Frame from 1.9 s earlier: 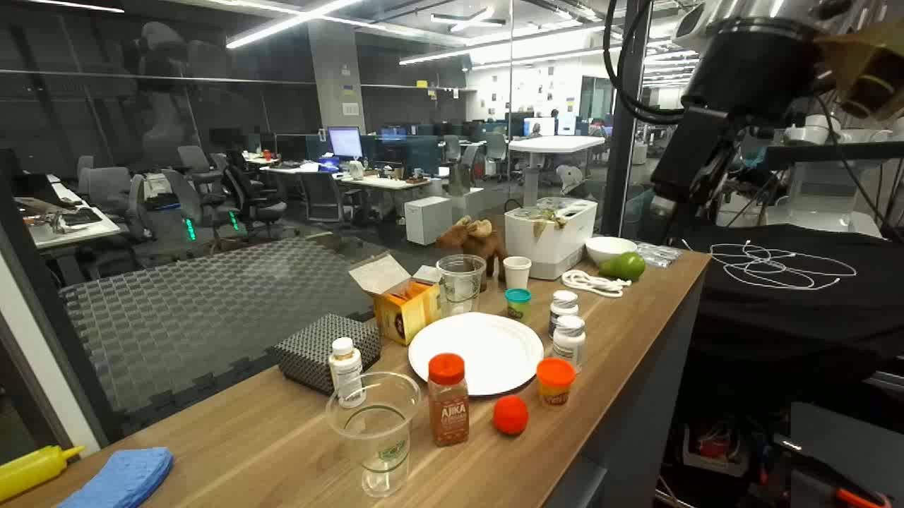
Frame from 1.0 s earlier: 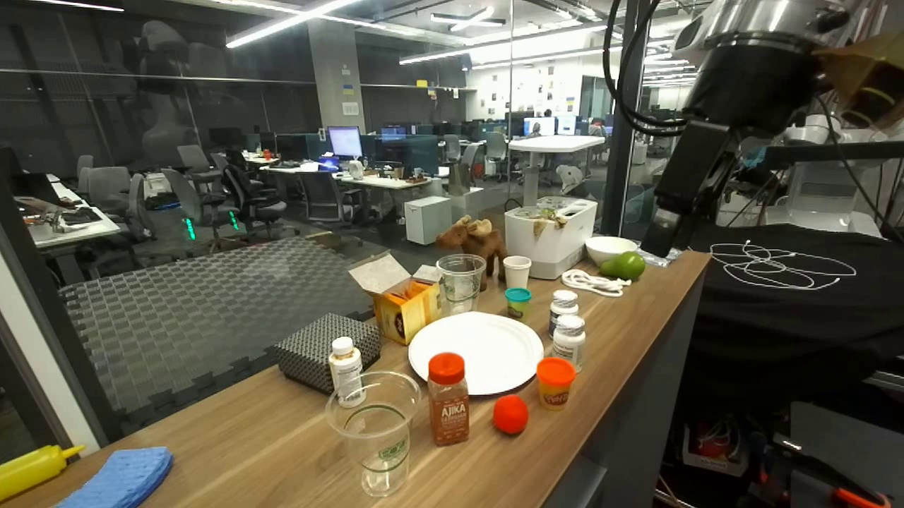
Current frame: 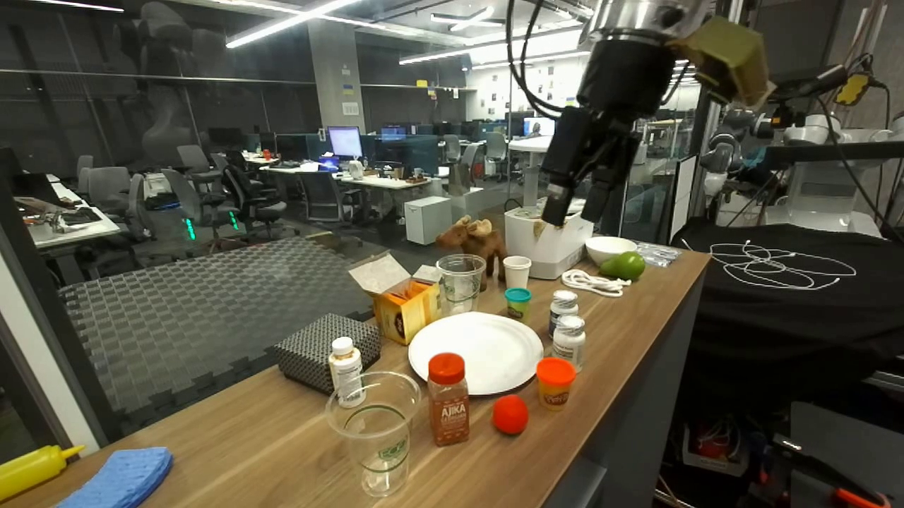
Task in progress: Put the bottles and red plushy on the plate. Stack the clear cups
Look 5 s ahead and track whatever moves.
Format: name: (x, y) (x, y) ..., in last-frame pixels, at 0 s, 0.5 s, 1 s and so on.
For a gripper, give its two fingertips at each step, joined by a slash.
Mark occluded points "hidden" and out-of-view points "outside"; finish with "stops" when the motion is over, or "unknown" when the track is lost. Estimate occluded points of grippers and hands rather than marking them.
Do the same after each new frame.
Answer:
small white bottle: (346, 373) (346, 373) (346, 373) (346, 373) (346, 373) (346, 373) (352, 360) (359, 333) (384, 309) (423, 316) (447, 325)
gripper: (590, 220)/(556, 224) (484, 240)/(436, 249) (404, 269)/(348, 287) (372, 304)/(315, 335) (368, 332)/(314, 365) (367, 330)/(322, 356) (359, 337)/(342, 347) (361, 319)/(343, 328) (387, 273)/(372, 281) (431, 293)/(417, 302) (453, 301)/(438, 310)

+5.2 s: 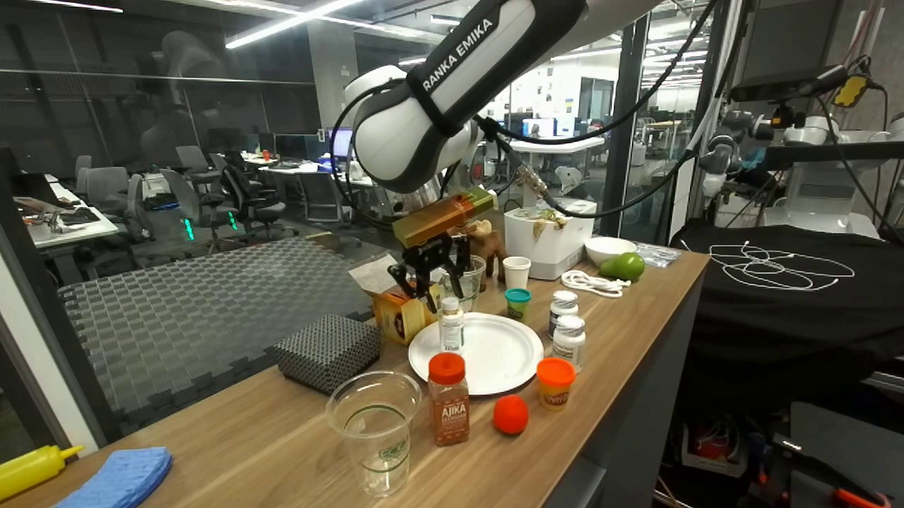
gripper: (459, 297)/(436, 310) (473, 265)/(428, 285) (488, 244)/(438, 261) (500, 277)/(444, 289) (495, 313)/(432, 328) (495, 336)/(431, 355) (495, 353)/(431, 375) (480, 355)/(416, 374) (481, 358)/(417, 376) (471, 370)/(433, 381) (466, 368)/(433, 377)

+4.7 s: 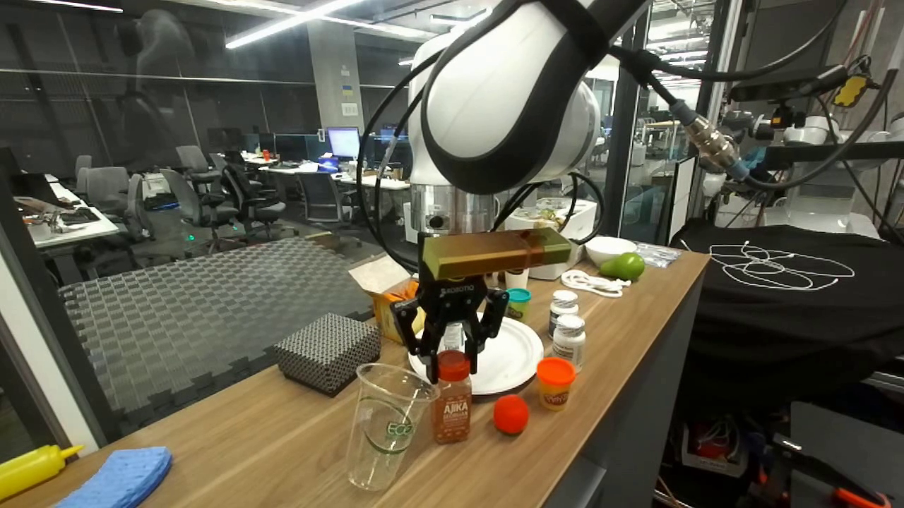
spice bottle with red cap: (452, 399) (444, 385) (446, 340) (463, 333) (478, 325) (479, 318) stops
clear plastic cup: (386, 423) (361, 406) (349, 404) stops
gripper: (469, 371)/(435, 380) (459, 358)/(426, 367) (461, 313)/(430, 324) (487, 301)/(460, 312) (489, 302)/(466, 313) (494, 290)/(472, 299) (493, 293)/(465, 304) (496, 265)/(454, 279) (442, 201)/(397, 214) (377, 228)/(333, 238) (382, 293)/(357, 301)

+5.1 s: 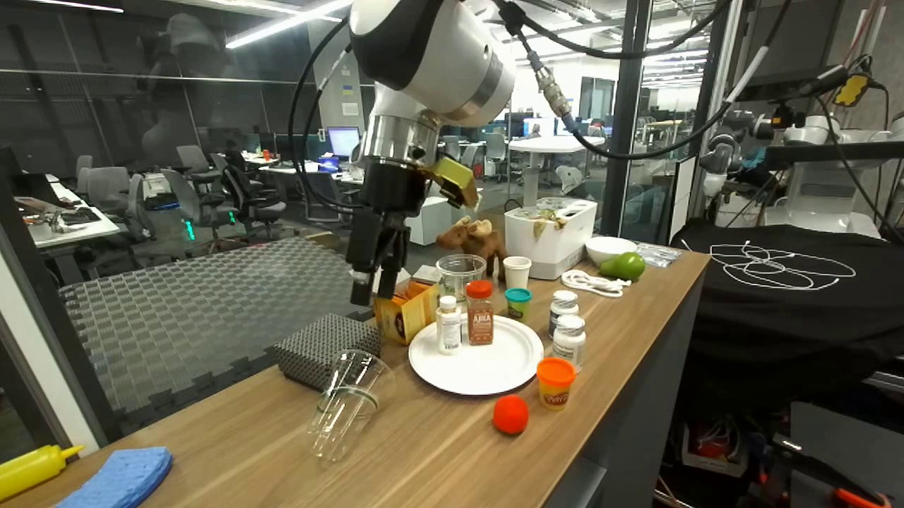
clear plastic cup: (349, 404) (349, 404) (349, 404) (349, 404) (349, 404) (349, 404) (349, 399) (359, 364) (378, 273) (414, 204) (454, 195)
gripper: (386, 299)/(364, 306) (400, 334)/(389, 332) (381, 343)/(367, 345) (374, 338)/(357, 344) (374, 358)/(356, 367) (367, 366)/(357, 372) (363, 370)/(361, 371) (365, 337)/(363, 338) (368, 247)/(367, 249) (411, 180)/(410, 183) (451, 187)/(450, 190)

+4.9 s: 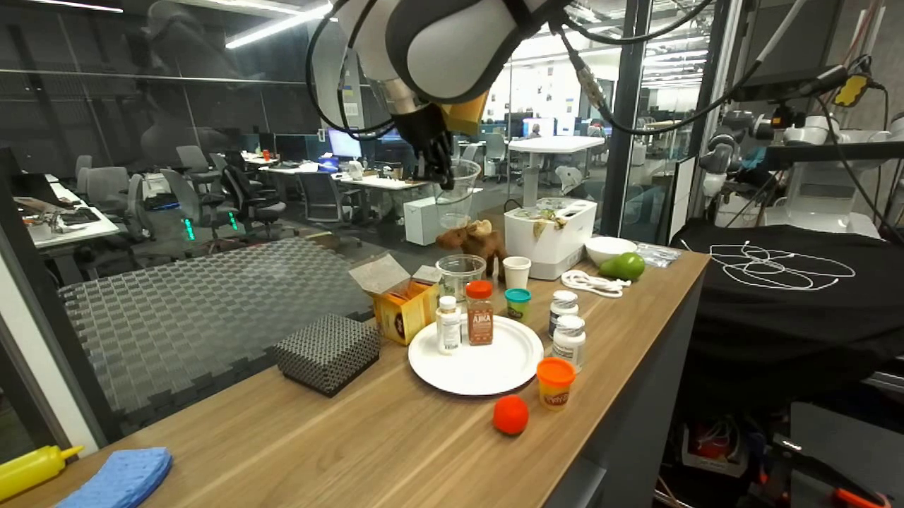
clear plastic cup: (453, 193) (460, 209) (462, 233) (454, 250) (459, 272) (463, 280) stops
gripper: (448, 183)/(448, 186) (455, 201)/(454, 204) (456, 224)/(455, 227) (447, 242)/(447, 245) (449, 248)/(447, 253) (451, 248)/(446, 261) (457, 209)/(437, 240) (495, 184)/(465, 202) (498, 215)/(469, 222) (509, 216)/(483, 217) (508, 224)/(482, 230)

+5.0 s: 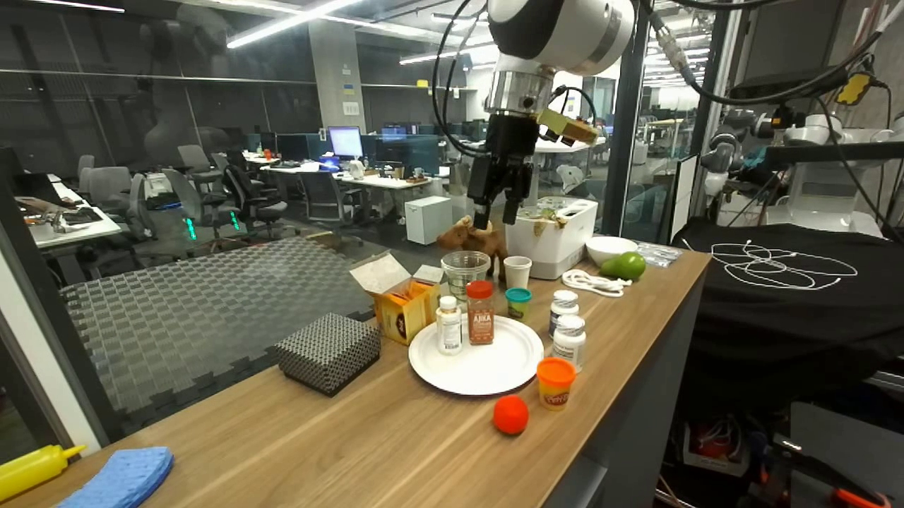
play-doh tub with teal lid: (517, 302) (517, 302) (517, 302) (520, 300) (523, 297) (527, 288) (533, 264) (530, 250) (508, 276) (487, 304) (465, 335)
gripper: (508, 224)/(482, 230) (540, 254)/(516, 267) (540, 275)/(518, 291) (533, 292)/(508, 309) (529, 295)/(508, 309) (529, 289)/(515, 297) (536, 265)/(522, 275) (533, 240)/(521, 251) (511, 273)/(501, 287) (485, 306)/(474, 321) (461, 338)/(449, 354)

